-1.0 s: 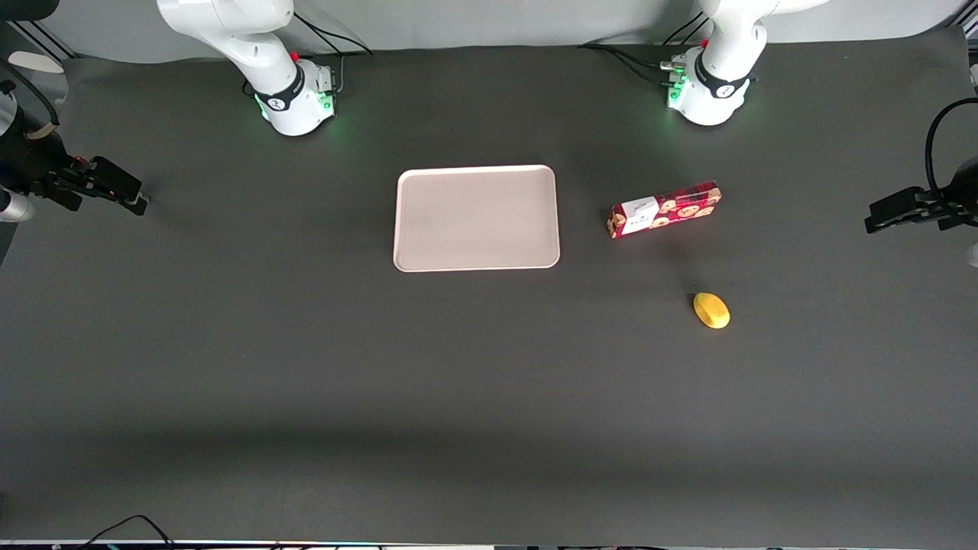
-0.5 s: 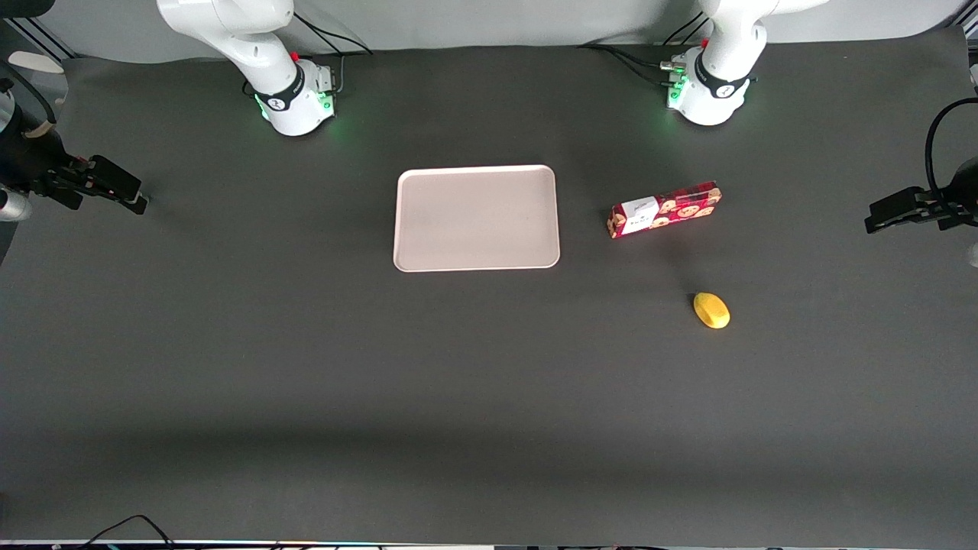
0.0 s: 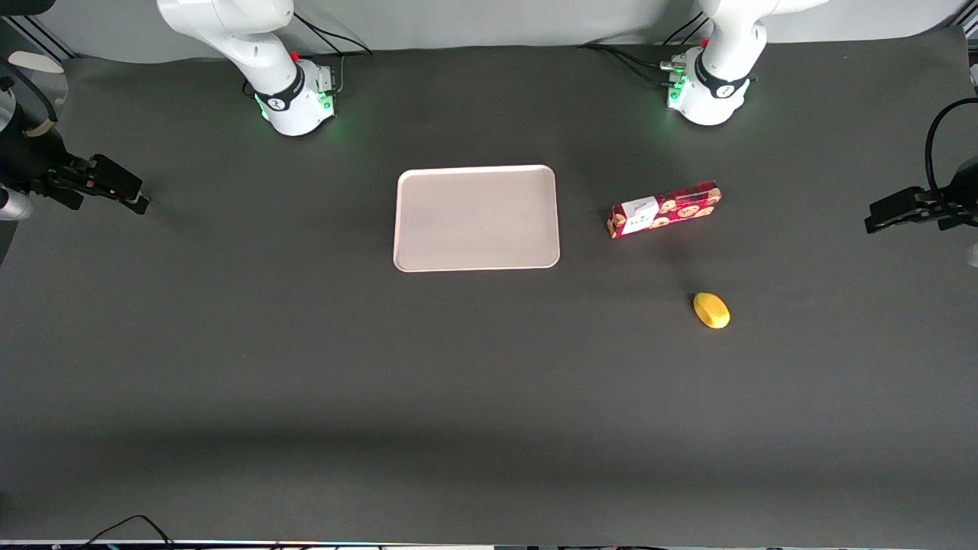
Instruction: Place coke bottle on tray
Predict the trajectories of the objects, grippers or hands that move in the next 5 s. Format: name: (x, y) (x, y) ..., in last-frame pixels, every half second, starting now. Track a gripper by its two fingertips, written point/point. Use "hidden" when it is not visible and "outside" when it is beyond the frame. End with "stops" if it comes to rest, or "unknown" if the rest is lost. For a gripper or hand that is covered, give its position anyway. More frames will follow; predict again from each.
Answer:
gripper: (85, 205)/(144, 209) (82, 202)/(141, 207) (68, 190)/(130, 195) (56, 170)/(119, 175) outside/(31, 160) outside/(31, 175) (32, 173)/(73, 168) (52, 171)/(91, 167) (62, 168)/(94, 164) (72, 167)/(91, 165) (76, 168)/(89, 167)

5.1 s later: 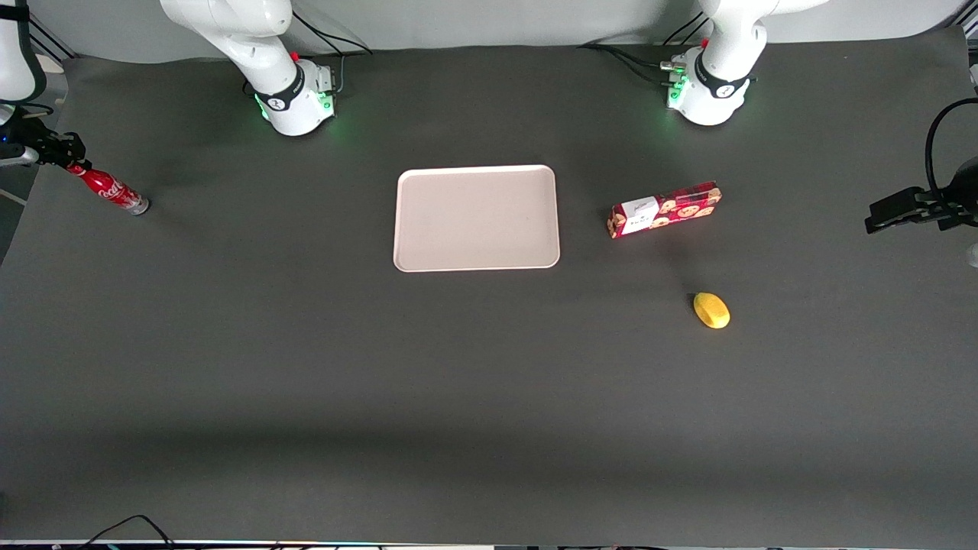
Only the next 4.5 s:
red coke bottle: (112, 189) (60, 176) (119, 147) (242, 126) (371, 171) (405, 213) (415, 221) stops
gripper: (76, 171)/(89, 169) (13, 162)/(30, 159) (18, 115)/(39, 111) (216, 88)/(236, 87) (356, 149)/(373, 150) (383, 197)/(397, 200) (396, 201)/(409, 205) (385, 194)/(419, 205) (351, 201)/(396, 215) (174, 216)/(231, 223)

